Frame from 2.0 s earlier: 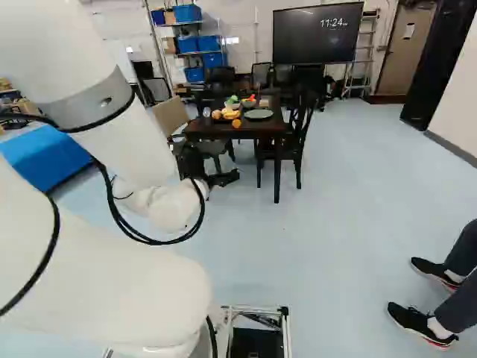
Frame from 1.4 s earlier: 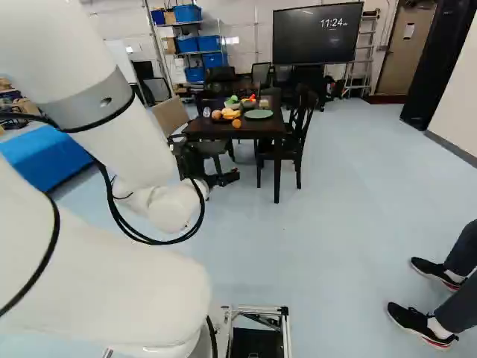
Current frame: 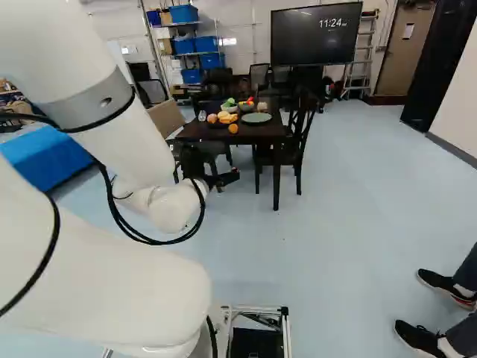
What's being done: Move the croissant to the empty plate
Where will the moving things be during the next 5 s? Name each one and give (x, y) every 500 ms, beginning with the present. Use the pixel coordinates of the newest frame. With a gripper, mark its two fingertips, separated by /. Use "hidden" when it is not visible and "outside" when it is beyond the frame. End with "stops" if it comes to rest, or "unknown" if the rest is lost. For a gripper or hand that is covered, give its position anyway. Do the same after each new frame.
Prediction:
golden croissant: (233, 128) (231, 131) (229, 133) (226, 137) (221, 140) (218, 144) (223, 149) (227, 156) (227, 163) (225, 169) (224, 172)

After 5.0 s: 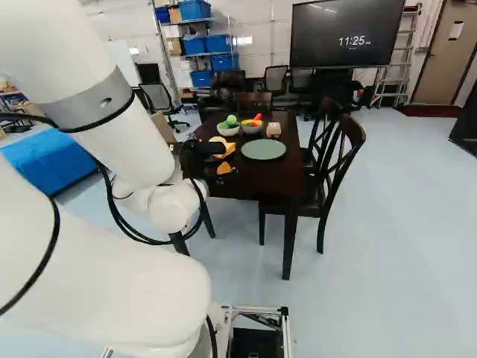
black two-finger gripper: (185, 145)/(238, 171) (185, 141)/(238, 165) (187, 133)/(237, 156) (190, 133)/(235, 153) (193, 133)/(234, 151) (196, 140)/(235, 153) (200, 149)/(236, 156) (203, 158)/(237, 160) (204, 162)/(238, 162) stops

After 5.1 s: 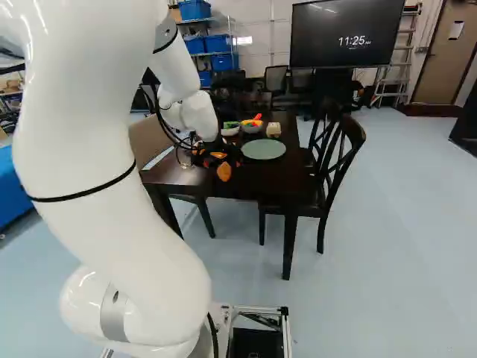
black two-finger gripper: (206, 166)/(238, 166) (206, 167)/(238, 166) (205, 168)/(237, 167) (206, 169)/(236, 168) (206, 169)/(237, 168) (209, 169)/(239, 168) (210, 169)/(239, 168) (212, 169)/(237, 169) (214, 169)/(235, 169) stops

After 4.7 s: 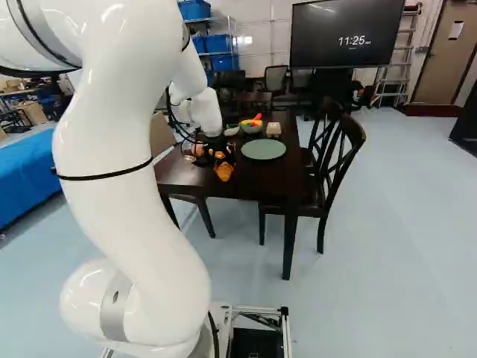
golden croissant: (224, 172) (224, 169) (224, 167) (223, 160) (228, 150) (237, 138) (245, 132) (253, 128) (256, 129) (258, 132) (258, 139)
black two-finger gripper: (216, 169)/(232, 169) (216, 167)/(231, 166) (215, 165)/(231, 164) (214, 158)/(232, 156) (218, 148)/(236, 147) (229, 135)/(245, 135) (237, 129)/(253, 129) (246, 126)/(261, 125) (249, 127)/(263, 126) (251, 130)/(265, 130) (251, 136)/(266, 136)

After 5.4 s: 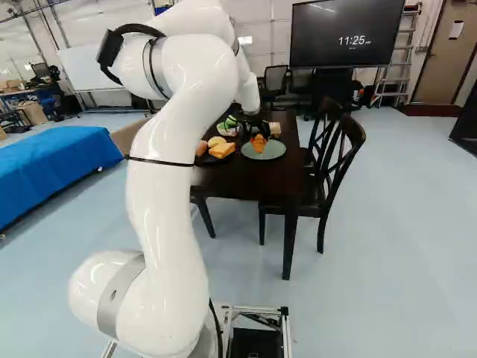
black two-finger gripper: (252, 141)/(266, 141) (247, 141)/(271, 141) (245, 140)/(273, 139) (244, 136)/(273, 135) (241, 132)/(272, 132) (237, 131)/(269, 131) (231, 135)/(264, 135) (225, 138)/(260, 139) (216, 143)/(254, 144) (207, 148)/(248, 150) (209, 150)/(247, 152)

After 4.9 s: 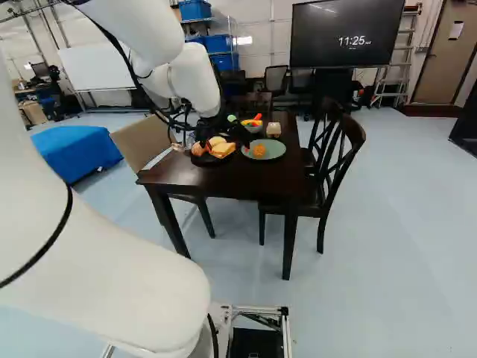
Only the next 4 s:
black two-finger gripper: (209, 150)/(247, 151) (209, 152)/(247, 153) (208, 155)/(245, 156) (205, 155)/(243, 158) (197, 145)/(238, 160) (189, 135)/(233, 161) (186, 136)/(235, 163) (185, 143)/(237, 169) (185, 145)/(238, 171)

